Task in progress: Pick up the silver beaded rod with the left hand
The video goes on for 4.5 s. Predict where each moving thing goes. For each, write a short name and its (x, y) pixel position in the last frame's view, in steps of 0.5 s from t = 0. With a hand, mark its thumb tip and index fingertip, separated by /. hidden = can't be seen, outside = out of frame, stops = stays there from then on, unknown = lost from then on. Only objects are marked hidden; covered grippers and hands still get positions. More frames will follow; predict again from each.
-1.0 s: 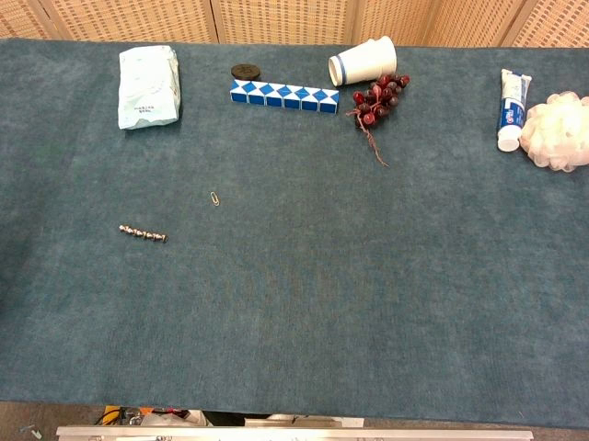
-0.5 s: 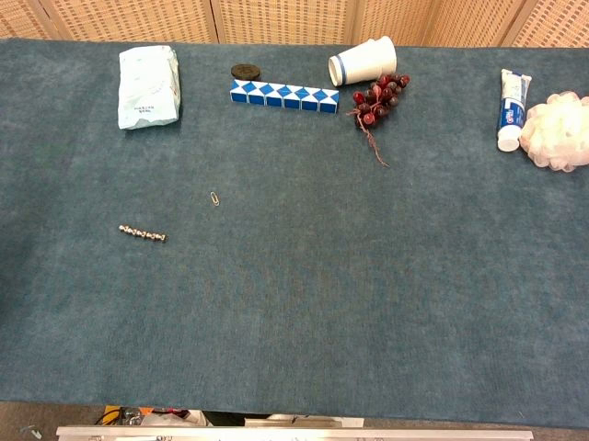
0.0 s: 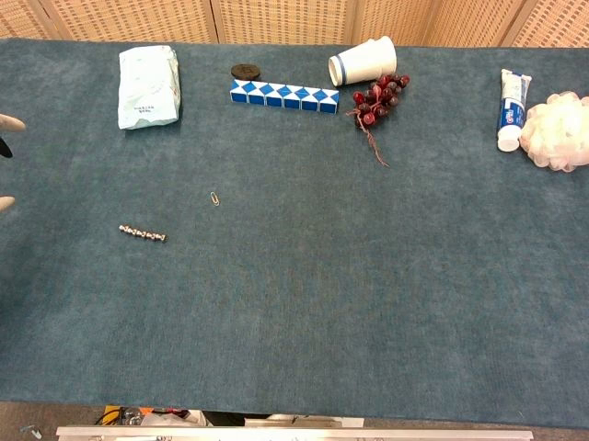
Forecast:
silver beaded rod: (143, 233) (143, 233) (143, 233) (143, 233) (143, 233) (143, 234) (142, 234) (143, 233) (140, 224) (139, 208)
left robot hand: (13, 199)/(24, 127) (76, 214)/(87, 181) (110, 230)/(117, 206) (122, 230)/(127, 214) (126, 234)/(130, 220) (130, 235)/(133, 225) (131, 236)/(133, 227) (132, 235)/(133, 226) (128, 225)/(128, 216) (132, 208)/(132, 198)

